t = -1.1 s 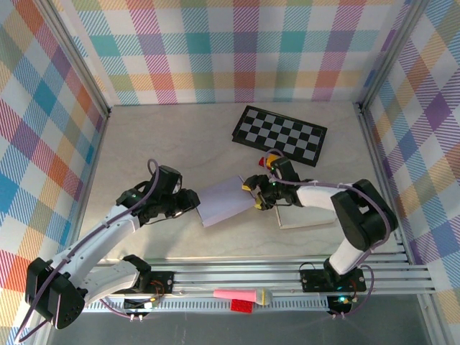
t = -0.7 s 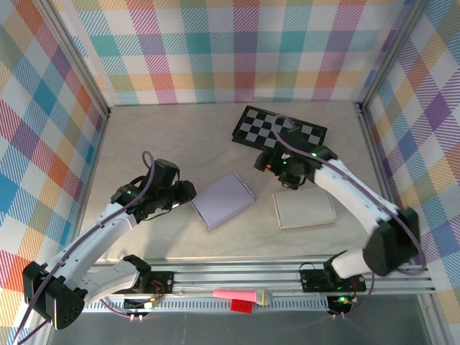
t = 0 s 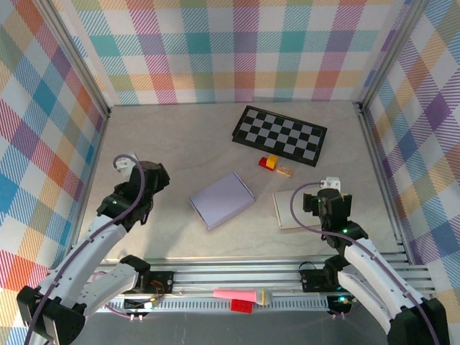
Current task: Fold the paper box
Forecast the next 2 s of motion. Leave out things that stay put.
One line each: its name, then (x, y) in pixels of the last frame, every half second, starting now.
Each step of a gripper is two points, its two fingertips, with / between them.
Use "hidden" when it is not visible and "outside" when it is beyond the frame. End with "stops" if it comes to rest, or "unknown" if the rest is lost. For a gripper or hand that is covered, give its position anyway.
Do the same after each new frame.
robot's left gripper: (129, 183)/(155, 170) (137, 185)/(163, 181) (137, 181)/(162, 175) (148, 170)/(172, 168) (145, 173)/(168, 170)
robot's right gripper: (311, 194)/(339, 195) (308, 183)/(333, 184) (308, 171)/(332, 173) (308, 162)/(332, 164) (307, 164)/(330, 165)

